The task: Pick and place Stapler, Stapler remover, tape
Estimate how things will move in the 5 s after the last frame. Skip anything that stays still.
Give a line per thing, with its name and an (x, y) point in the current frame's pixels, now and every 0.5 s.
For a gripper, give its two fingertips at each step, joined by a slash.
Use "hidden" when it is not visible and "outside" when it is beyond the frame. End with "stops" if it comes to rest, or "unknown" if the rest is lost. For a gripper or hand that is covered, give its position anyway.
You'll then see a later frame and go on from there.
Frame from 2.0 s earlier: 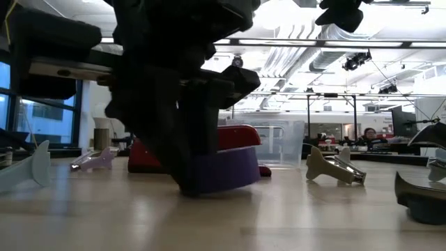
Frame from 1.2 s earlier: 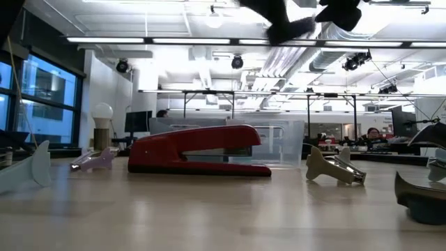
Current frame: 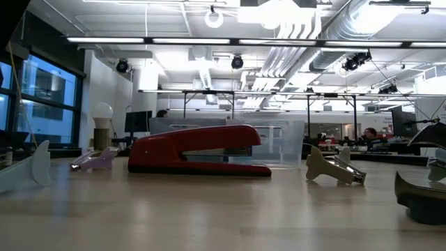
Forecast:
purple tape roll: hidden hidden hidden hidden hidden hidden hidden hidden hidden (233, 36) (212, 96)
robot's left gripper: outside outside outside outside outside outside outside outside outside outside (161, 17)/(167, 19)
robot's right gripper: outside outside outside outside outside outside outside outside (272, 2)/(272, 5) (231, 43)/(232, 44) (215, 102)/(217, 103)

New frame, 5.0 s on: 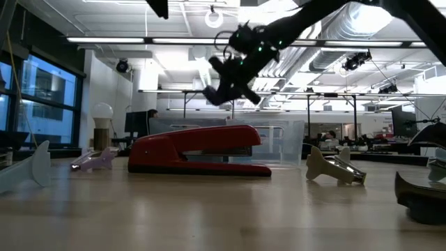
purple tape roll: (212, 96) (219, 113) (219, 113) hidden hidden hidden hidden hidden hidden hidden hidden
robot's left gripper: (161, 17)/(167, 19) (157, 25)/(162, 26) (152, 30)/(158, 31) (152, 30)/(158, 31) (155, 30)/(161, 30) (158, 30)/(164, 29) (160, 30)/(166, 28) (162, 29)/(168, 26) (162, 30)/(168, 25) (168, 25)/(174, 19) (170, 21)/(177, 15)
robot's right gripper: (215, 102)/(217, 103) (223, 121)/(225, 123) (222, 121)/(226, 124) (220, 120)/(228, 126) (223, 99)/(230, 106) (249, 63)/(256, 70) (293, 44)/(299, 49) (336, 29)/(337, 35) (388, 68)/(383, 76) outside/(440, 121) outside

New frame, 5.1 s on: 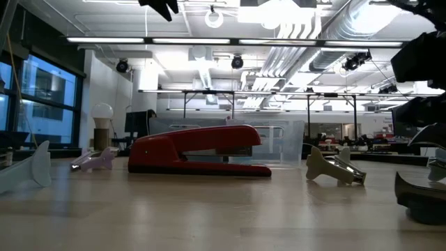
grey-blue staple remover: (439, 167) (437, 167) (431, 166) (407, 151) (362, 130) (314, 134) (265, 139) (267, 146) (270, 150) stops
robot's right gripper: outside outside/(444, 189) outside/(434, 189) (444, 181)/(432, 181) (339, 105)/(336, 108) (274, 100)/(273, 102) (251, 138)/(251, 139) (265, 152)/(265, 153) (265, 152)/(265, 153) (257, 124)/(259, 126) (267, 102)/(276, 107)

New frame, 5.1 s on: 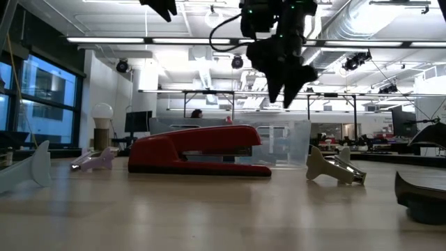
beige staple remover: (334, 167) (334, 167) (334, 167) (334, 167) (334, 167) (333, 166) (332, 165) (331, 163) (331, 152) (330, 138) (290, 91)
robot's right gripper: (274, 103)/(285, 108) (294, 93)/(311, 97) (302, 87)/(323, 92) (324, 124)/(355, 131) (326, 149)/(362, 164) (318, 159)/(351, 173) (306, 167)/(337, 178) (314, 171)/(334, 177) (323, 174)/(333, 177) (314, 145)/(324, 150) (276, 94)/(282, 100)

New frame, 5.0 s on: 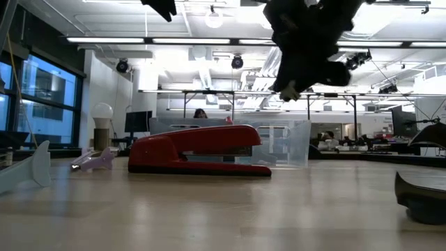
beige staple remover: (290, 91) (274, 104) (266, 129) (264, 142) (263, 144) (263, 148) stops
robot's right gripper: (276, 94)/(282, 100) (270, 109)/(273, 111) (260, 136)/(260, 135) (259, 146)/(260, 145) (257, 146)/(259, 145) (256, 145)/(262, 146) (268, 106)/(279, 114) (350, 88)/(359, 102) (431, 76)/outside outside outside

